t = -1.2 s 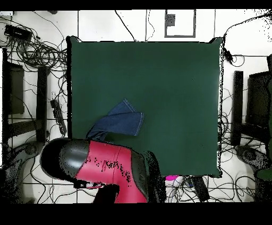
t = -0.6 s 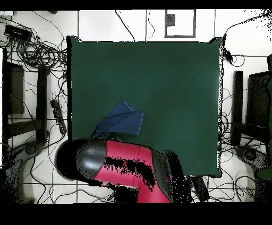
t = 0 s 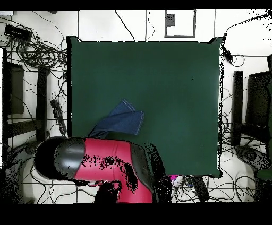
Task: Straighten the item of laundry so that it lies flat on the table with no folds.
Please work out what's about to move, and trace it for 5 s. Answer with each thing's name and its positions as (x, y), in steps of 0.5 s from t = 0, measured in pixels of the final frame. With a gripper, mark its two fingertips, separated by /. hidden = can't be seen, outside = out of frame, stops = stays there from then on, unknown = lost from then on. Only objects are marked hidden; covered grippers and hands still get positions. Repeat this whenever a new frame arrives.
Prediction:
blue denim jeans: (111, 134) (105, 137) (87, 141) (63, 143) (51, 143) (45, 140) (27, 136) (27, 131) (38, 125) (52, 123) (67, 129)
robot gripper: (88, 148)/(92, 149) (74, 149)/(78, 149) (45, 151)/(50, 151) (15, 152)/(20, 151) outside outside outside outside outside (27, 122)/(32, 122) (60, 127)/(64, 128)

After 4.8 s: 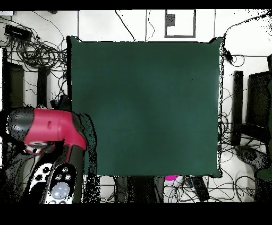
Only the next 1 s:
blue denim jeans: (61, 124) (76, 136) (87, 141)
robot gripper: (47, 124)/(51, 124) (80, 133)/(84, 134) (112, 142)/(115, 143)

